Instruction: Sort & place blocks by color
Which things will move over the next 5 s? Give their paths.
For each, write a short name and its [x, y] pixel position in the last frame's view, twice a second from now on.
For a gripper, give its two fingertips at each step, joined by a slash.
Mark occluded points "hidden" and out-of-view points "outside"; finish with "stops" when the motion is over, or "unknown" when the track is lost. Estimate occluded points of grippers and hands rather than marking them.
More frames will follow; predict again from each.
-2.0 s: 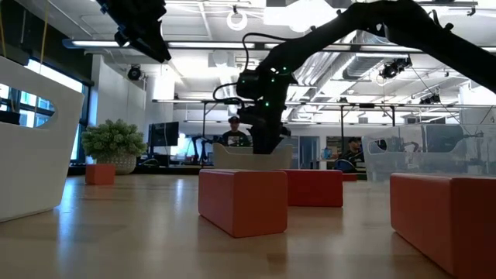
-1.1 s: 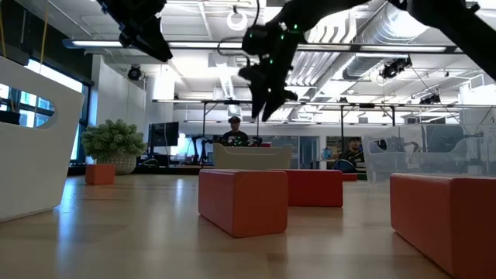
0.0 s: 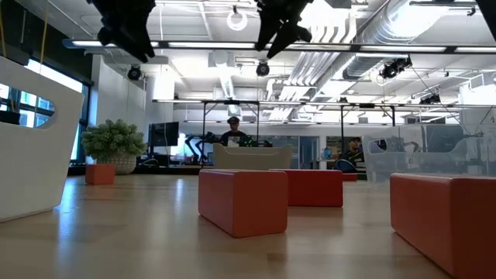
robot's left gripper: [145, 61]/[151, 57] [123, 83]/[131, 77] [99, 109]/[109, 105] [78, 123]/[85, 120] [62, 122]/[71, 118] [30, 125]/[54, 125] [42, 126]/[61, 125] [66, 133]/[59, 131] [47, 153]/[30, 151] [95, 135]/[80, 132] [59, 143]/[35, 139]
robot's right gripper: [259, 51]/[268, 57] [273, 40]/[281, 46] [279, 48]/[287, 53] [280, 50]/[288, 54] [278, 48]/[286, 53] [279, 48]/[285, 53] [278, 47]/[285, 53] [277, 45]/[283, 52] [277, 45]/[284, 52] [276, 45]/[284, 52] [274, 42]/[281, 49]

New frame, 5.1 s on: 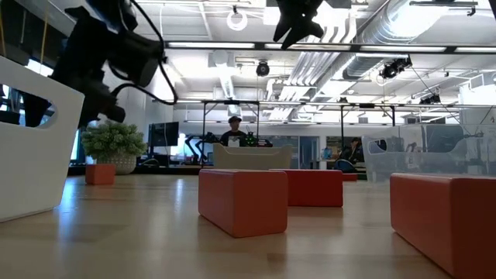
green block: hidden hidden hidden hidden hidden hidden hidden [184, 58] [221, 30] [236, 10] [238, 6]
robot's left gripper: [54, 145]/[30, 140] [51, 157]/[24, 153] [35, 172]/[5, 166] [41, 181]/[14, 178] [35, 178]/[24, 177] [77, 148]/[68, 147] [133, 97]/[128, 96] [193, 58]/[191, 56] [224, 31]/[225, 27] [235, 9]/[237, 3] [235, 7]/[238, 1]
robot's right gripper: [274, 42]/[281, 49] [274, 42]/[281, 49] [274, 42]/[281, 49] [274, 42]/[281, 49] [274, 42]/[281, 49] [274, 41]/[281, 49] [270, 33]/[276, 42] [264, 21]/[269, 31] [256, 9]/[265, 21] [253, 7]/[262, 17] [237, 14]/[246, 22]

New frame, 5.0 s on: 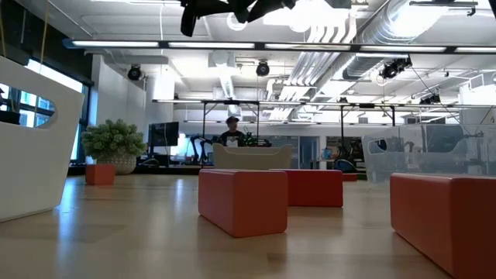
green block: [238, 6] [245, 10] [265, 22] [285, 34] [320, 56] [355, 78] [389, 103] [419, 140] [437, 161] [439, 169] [439, 169]
robot's left gripper: [235, 7]/[238, 1] [235, 8]/[237, 2] [235, 9]/[237, 3] [235, 10]/[237, 4] [233, 16]/[235, 11] [231, 22]/[232, 18] [228, 28]/[229, 23] [228, 21]/[229, 15] [227, 1]/outside outside outside
robot's right gripper: [237, 14]/[246, 22] [237, 18]/[239, 19] [249, 27]/[250, 28] [292, 43]/[294, 43] [314, 47]/[316, 47] [366, 93]/[367, 93] [403, 112]/[404, 113] [442, 153]/[442, 154] [458, 166]/[459, 167] [456, 167]/[459, 168] [442, 140]/[447, 142]

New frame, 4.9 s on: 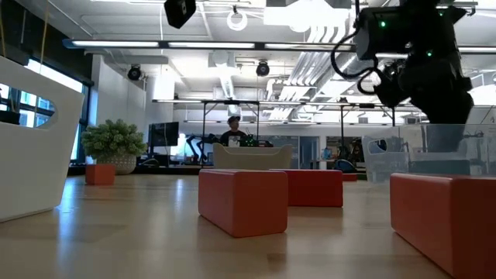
robot's left gripper: outside outside outside outside outside outside outside outside outside [228, 7]/outside [216, 40]/[217, 35]
robot's right gripper: [448, 147]/[452, 149] [443, 108]/[449, 112] outside outside outside outside outside outside outside outside outside

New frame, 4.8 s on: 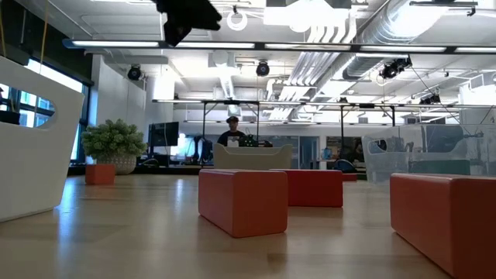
red block: hidden hidden [275, 115] [251, 116] [252, 104] [256, 105] [255, 129] [258, 152] [263, 157] hidden hidden
robot's left gripper: [220, 30]/[221, 24] [210, 53]/[211, 48] [205, 63]/[207, 60] [201, 69]/[203, 66] [196, 72]/[199, 70] [192, 75]/[195, 73] stops
robot's right gripper: outside [358, 100]/[369, 119] [264, 113]/[270, 124] [248, 113]/[252, 121] [250, 108]/[253, 113] [254, 102]/[256, 104] [250, 129]/[253, 131] [258, 156]/[261, 157] [264, 160]/[267, 161] [263, 160]/[269, 161] [257, 132]/[263, 135]

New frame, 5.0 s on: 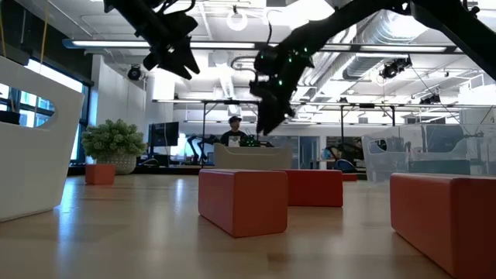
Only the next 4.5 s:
robot's left gripper: [190, 76]/[197, 72] [197, 71]/[203, 66] [204, 66]/[208, 60] [212, 54]/[214, 47] [214, 47]/[214, 40] [209, 51]/[207, 43] [177, 78]/[181, 70] [169, 87]/[176, 79] [232, 44]/[238, 27] [282, 61]/[289, 45]
robot's right gripper: [257, 132]/[263, 135] [254, 91]/[260, 95] [265, 73]/[271, 79] [260, 54]/[267, 60] [271, 69]/[279, 72] [308, 75]/[313, 74] [317, 57]/[321, 58] [341, 35]/[344, 37] [359, 36]/[363, 42] [363, 42]/[367, 48]

